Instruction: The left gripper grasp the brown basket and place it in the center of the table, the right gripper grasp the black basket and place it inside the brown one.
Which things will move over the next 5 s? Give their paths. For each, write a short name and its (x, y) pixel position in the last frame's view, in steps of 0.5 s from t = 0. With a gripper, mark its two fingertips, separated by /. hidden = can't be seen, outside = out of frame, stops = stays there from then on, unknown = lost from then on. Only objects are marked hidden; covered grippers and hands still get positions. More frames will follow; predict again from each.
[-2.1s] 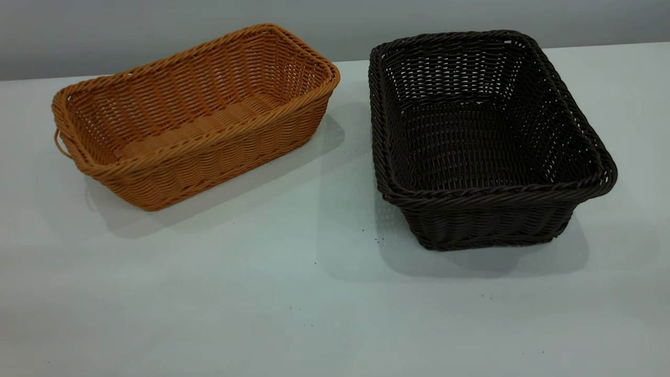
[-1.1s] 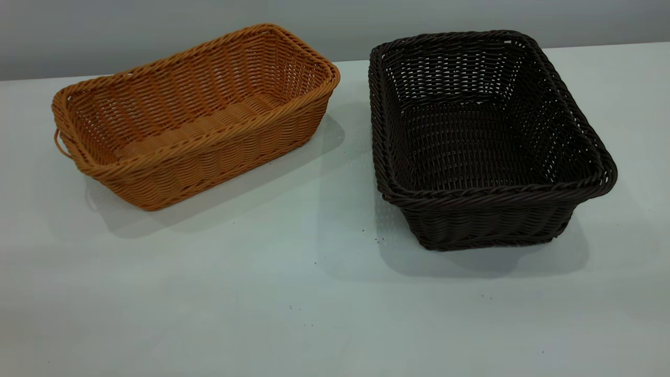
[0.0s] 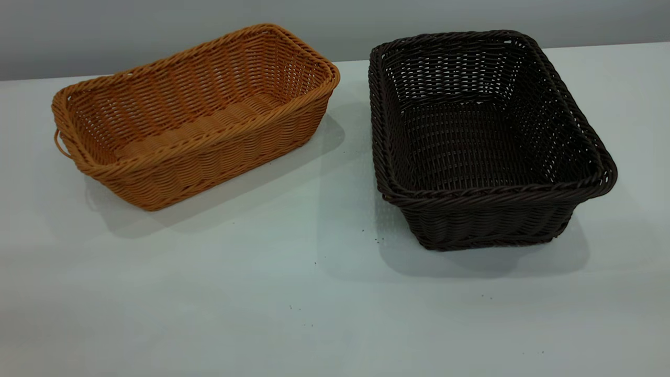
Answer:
robot's left gripper: outside outside outside outside (17, 35)/(57, 58) (83, 76)/(117, 100) (84, 69)/(118, 93) stops
robot's right gripper: outside outside outside outside outside (529, 93)/(549, 160) (475, 150)/(492, 208) (448, 164)/(465, 217) (463, 177)/(480, 225) (463, 196)/(481, 240) (474, 212)/(492, 254)

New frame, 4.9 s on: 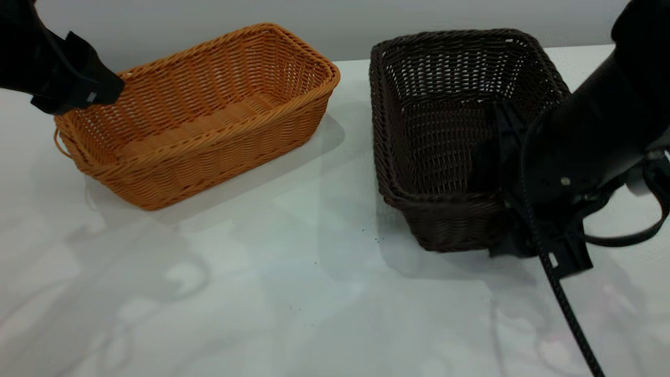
brown wicker basket: (197, 117) (197, 117) (197, 117) (197, 117) (197, 117) (197, 117) (199, 119) (201, 121) (203, 123) (237, 139) (285, 163)
black wicker basket: (488, 140) (480, 139) (464, 143) (485, 122) (502, 108) (507, 106) (509, 97) (511, 85) (512, 73) (517, 53) (522, 29)
robot's left gripper: (83, 67)/(117, 91) (83, 71)/(117, 95) (83, 70)/(117, 95) (90, 71)/(124, 94) (153, 86)/(176, 109) (182, 98)/(201, 121) (192, 125)/(210, 146) (220, 142)/(233, 159) (226, 158)/(229, 164) (239, 217)/(241, 223) (293, 240)/(294, 247)
robot's right gripper: (475, 204)/(492, 247) (453, 221)/(469, 259) (435, 231)/(447, 257) (474, 180)/(487, 205) (500, 178)/(518, 200) (510, 176)/(528, 198) (511, 176)/(528, 198) (511, 176)/(528, 198) (516, 159)/(533, 181) (534, 99)/(550, 123) (552, 15)/(567, 40)

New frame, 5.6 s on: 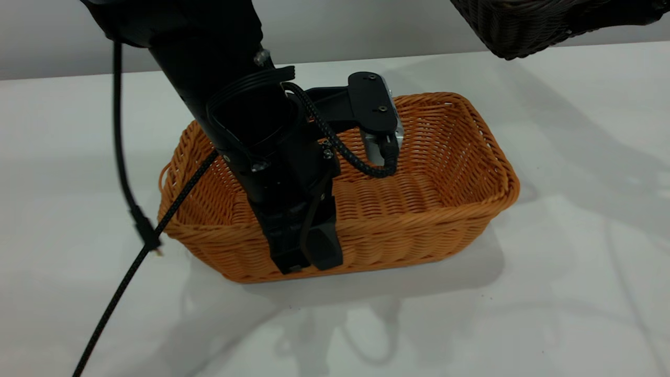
brown wicker basket: (339, 188) (336, 193) (333, 197) (330, 202) stops
black wicker basket: (529, 2) (511, 2) (494, 2) (477, 2) (397, 27) (315, 53) (333, 83) (304, 139) (292, 136) (281, 133) (293, 140)
robot's left gripper: (330, 261)/(331, 269) (326, 269)/(329, 295) (330, 193)/(341, 240) outside outside stops
robot's right gripper: (552, 4)/(567, 28) (550, 7)/(565, 31) (552, 14)/(569, 37) outside (473, 15)/(494, 29) (458, 68)/(479, 76) (476, 98)/(497, 104) (451, 140)/(472, 141) (451, 142)/(473, 144) (437, 143)/(459, 147) (446, 152)/(467, 155)

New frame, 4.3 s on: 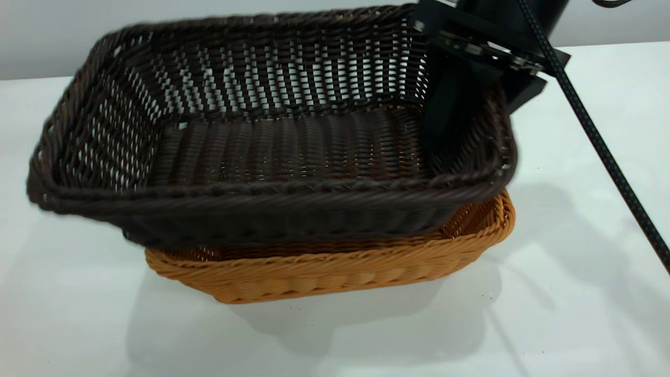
brown wicker basket: (330, 202) (330, 202) (330, 204) (325, 205) (319, 207) (317, 210) (317, 214) (318, 213) (326, 213) stops
black wicker basket: (276, 129) (290, 139) (298, 141) (303, 148) (308, 157) (310, 167) (313, 173) (318, 179) (326, 178) stops
robot's right gripper: (435, 142)/(457, 146) (444, 151)/(465, 154) (454, 154)/(475, 155) (442, 123)/(463, 125) (443, 154)/(464, 156) (445, 158)/(466, 159) (445, 174)/(466, 176) (438, 174)/(474, 176) (434, 173)/(484, 175) (440, 154)/(491, 155) (452, 110)/(507, 111)

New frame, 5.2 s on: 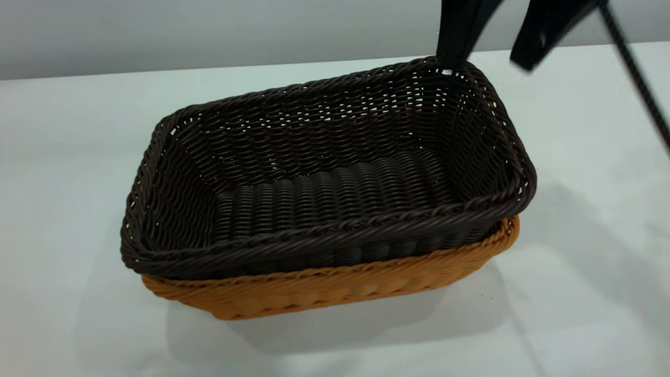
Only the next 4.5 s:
robot's right gripper: (456, 69)/(512, 72) outside outside outside stops

